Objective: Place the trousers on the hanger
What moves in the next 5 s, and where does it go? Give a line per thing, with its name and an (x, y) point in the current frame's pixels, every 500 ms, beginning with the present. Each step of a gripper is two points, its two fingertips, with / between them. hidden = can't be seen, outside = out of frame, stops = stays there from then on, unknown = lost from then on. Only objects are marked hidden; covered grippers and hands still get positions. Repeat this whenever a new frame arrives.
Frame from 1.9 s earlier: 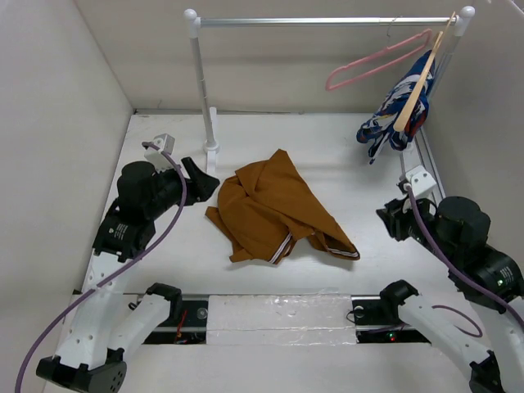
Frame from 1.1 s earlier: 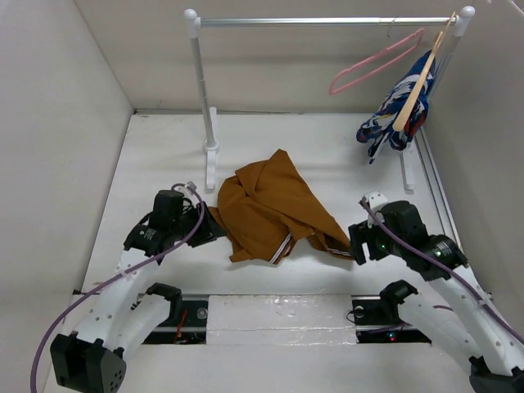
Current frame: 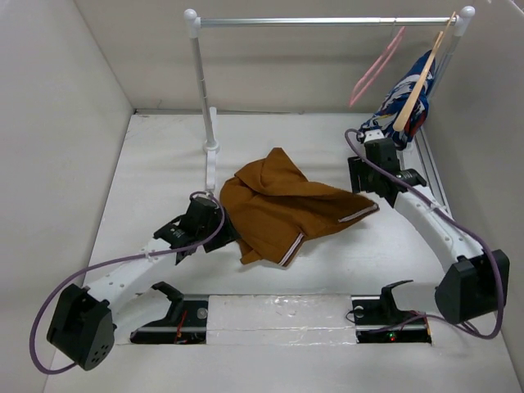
brown trousers: (282, 208) (280, 208) (280, 208) (279, 205) (262, 201) (261, 213) (262, 222) (260, 223) (260, 223) (260, 223) (271, 225)
robot's left gripper: (225, 242)/(239, 236) (236, 251)/(246, 247) (247, 252)/(251, 250) (239, 240)/(240, 238) (151, 166)/(153, 164) (104, 133)/(106, 131) (154, 164)/(167, 151) (203, 220)/(226, 208) (179, 246)/(192, 221) (176, 245)/(182, 225) (160, 205)/(160, 203)
robot's right gripper: (357, 184)/(378, 180) (301, 261)/(310, 250) (273, 265)/(283, 248) (284, 247)/(284, 247) (329, 228)/(329, 228) (330, 282)/(331, 279) (361, 217)/(361, 217) (360, 220)/(378, 215) (363, 221)/(382, 220) (361, 227)/(382, 225) (367, 223)/(378, 223)

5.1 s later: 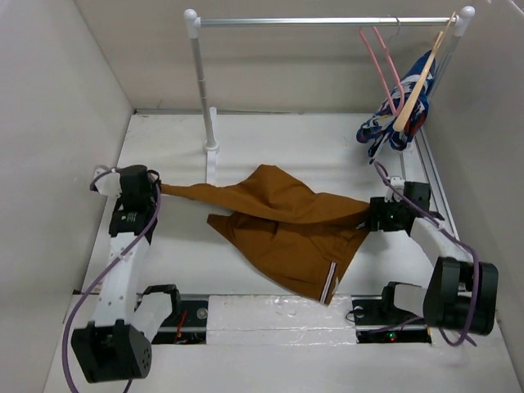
brown trousers: (274, 225) (275, 224) (273, 226) (268, 231) (268, 234) (268, 234) (267, 234) (267, 236) (276, 230) (305, 202) (309, 203)
robot's left gripper: (149, 184)/(150, 181) (146, 146)/(148, 144) (151, 132)/(153, 131) (147, 119)/(149, 117) (158, 121)/(160, 120) (166, 126)/(168, 125) (166, 129)/(168, 127) (165, 131)/(167, 129) (162, 136)/(164, 135) (199, 139)/(209, 135) (153, 169)/(174, 153)
robot's right gripper: (366, 224)/(381, 223) (272, 252)/(276, 231) (244, 242)/(244, 242) (309, 243)/(314, 225) (264, 276)/(262, 252) (301, 229)/(308, 221) (332, 223)/(351, 212) (332, 212)/(348, 207) (355, 204)/(355, 204) (420, 188)/(427, 189) (375, 192)/(375, 192)

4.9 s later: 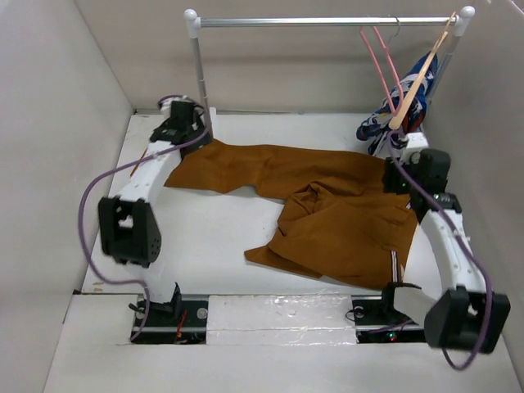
brown trousers: (309, 203) (309, 203) (309, 203) (309, 203) (298, 208) (288, 216) stops
robot's left gripper: (178, 151)/(202, 140) (156, 199)/(167, 186) (177, 170)/(179, 169) (163, 139)/(169, 135) (125, 101)/(143, 89) (132, 125)/(152, 112) (198, 198)/(203, 197) (205, 220)/(226, 214) (213, 216)/(232, 215) (215, 212)/(217, 212) (214, 194)/(217, 194)
robot's right gripper: (385, 179)/(401, 177) (323, 233)/(333, 223) (246, 260)/(247, 248) (256, 258)/(258, 251) (214, 238)/(214, 238) (215, 227)/(222, 213) (324, 208)/(324, 208) (340, 236)/(348, 230) (343, 238)/(356, 231) (376, 210)/(394, 209) (402, 211)/(419, 217)

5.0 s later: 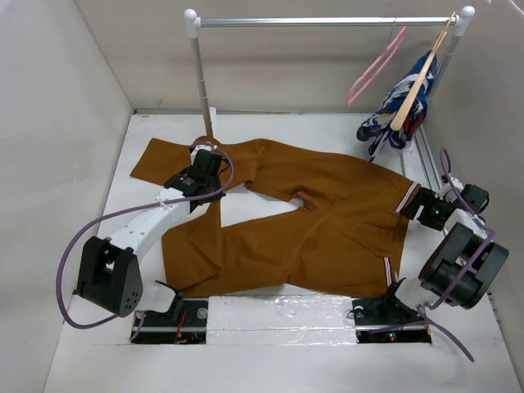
brown trousers: (288, 216) (288, 216) (301, 214) (303, 214) (299, 213) (296, 213) (295, 213) (295, 213) (295, 212) (297, 212) (300, 211)
robot's left gripper: (214, 194)/(217, 194) (214, 189)/(217, 189) (197, 183)/(199, 183) (162, 187)/(164, 186) (125, 159)/(127, 158) (125, 195)/(147, 180) (116, 255)/(123, 237) (127, 254)/(131, 243) (127, 238)/(128, 236) (123, 187)/(124, 185) (156, 184)/(158, 183)
robot's right gripper: (402, 211)/(419, 217) (403, 211)/(404, 211) (441, 186)/(441, 186) (406, 179)/(420, 181) (330, 239)/(341, 232) (324, 243)/(327, 239) (328, 249)/(331, 244) (327, 253)/(330, 247) (333, 252)/(338, 245) (342, 246)/(355, 238) (390, 239)/(404, 243)

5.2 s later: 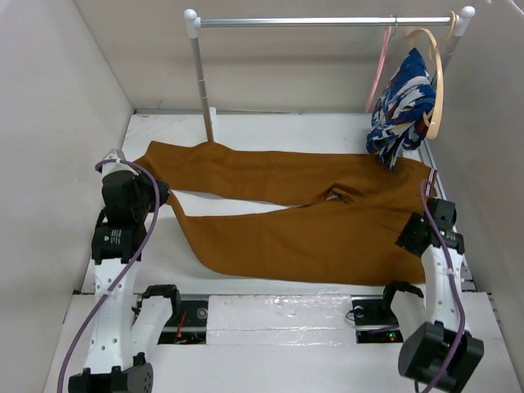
brown trousers: (300, 211) (302, 211) (300, 206) (300, 204) (300, 204) (300, 204) (302, 204) (307, 204) (303, 197) (297, 190) (298, 180)
robot's left gripper: (165, 184)/(166, 183) (180, 188)/(182, 186) (179, 191)/(181, 190) (179, 192)/(182, 191) (177, 193)/(179, 191) (174, 193)/(177, 192) (158, 187)/(161, 185) (148, 171)/(151, 169) (145, 180)/(147, 179) (138, 186)/(140, 185) (149, 146)/(151, 145)
robot's right gripper: (402, 245)/(416, 253) (407, 248)/(418, 257) (402, 215)/(413, 222) (429, 235)/(442, 247) (431, 252)/(442, 264) (433, 248)/(444, 258) (438, 252)/(438, 252) (468, 226)/(468, 226) (474, 206)/(474, 206) (448, 175)/(448, 175) (438, 156)/(438, 156)

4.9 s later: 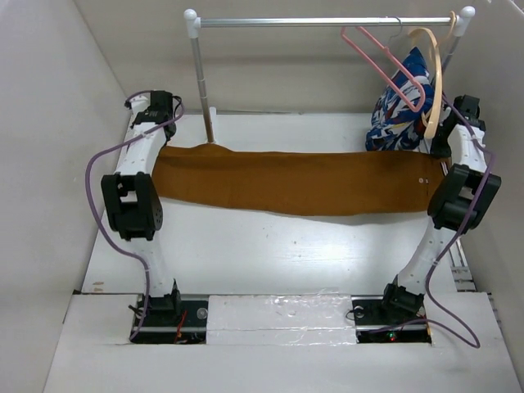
brown trousers: (298, 180) (297, 180) (298, 181) (298, 181) (298, 180) (297, 179) (292, 195) (287, 210) stops
robot's left gripper: (147, 151)/(149, 150) (141, 148)/(165, 137) (147, 197)/(169, 178) (162, 200)/(182, 181) (165, 192)/(178, 179) (166, 182)/(168, 181) (139, 195)/(140, 193) (122, 203)/(143, 182) (139, 199)/(158, 182) (260, 172)/(263, 171) (260, 211)/(262, 211)
robot's right gripper: (439, 157)/(439, 157) (430, 153)/(445, 155) (431, 177)/(449, 184) (441, 175)/(463, 183) (420, 198)/(440, 206) (414, 201)/(414, 201) (420, 211)/(420, 211) (418, 195)/(436, 199) (396, 203)/(409, 206) (424, 226)/(440, 240) (425, 226)/(429, 231)

